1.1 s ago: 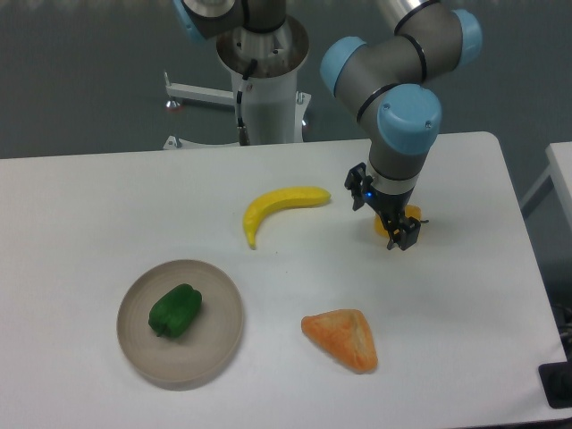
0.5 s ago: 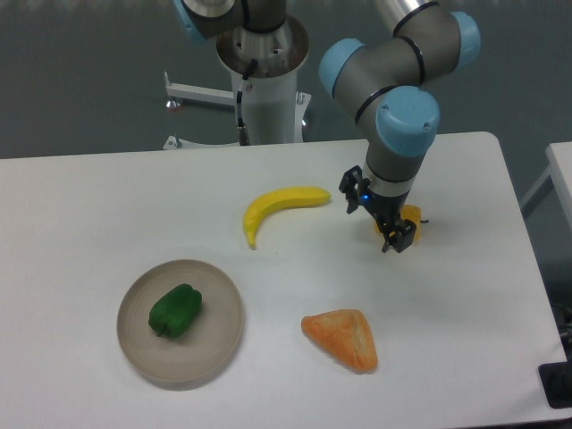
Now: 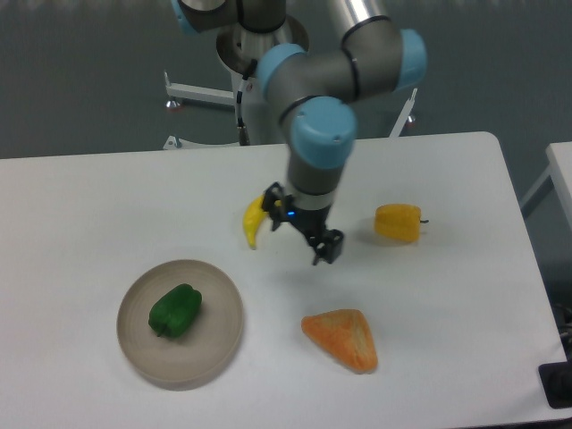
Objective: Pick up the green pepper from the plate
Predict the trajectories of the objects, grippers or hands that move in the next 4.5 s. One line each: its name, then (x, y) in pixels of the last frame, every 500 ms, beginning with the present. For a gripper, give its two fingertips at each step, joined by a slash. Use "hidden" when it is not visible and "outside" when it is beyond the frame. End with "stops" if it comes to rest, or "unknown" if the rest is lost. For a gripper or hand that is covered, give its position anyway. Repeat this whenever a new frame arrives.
green pepper: (175, 310) (175, 310) (175, 310) (175, 310) (173, 313) (182, 304) (259, 257) (330, 216) (370, 199) (375, 202)
gripper: (325, 258)/(287, 227) (240, 278)/(196, 256) (213, 299)/(166, 281) (199, 310)/(154, 290) (192, 323)/(152, 305) (182, 307)/(182, 307) (251, 264)/(251, 264) (336, 212)/(336, 212) (375, 197)/(375, 197) (379, 206)/(379, 206)

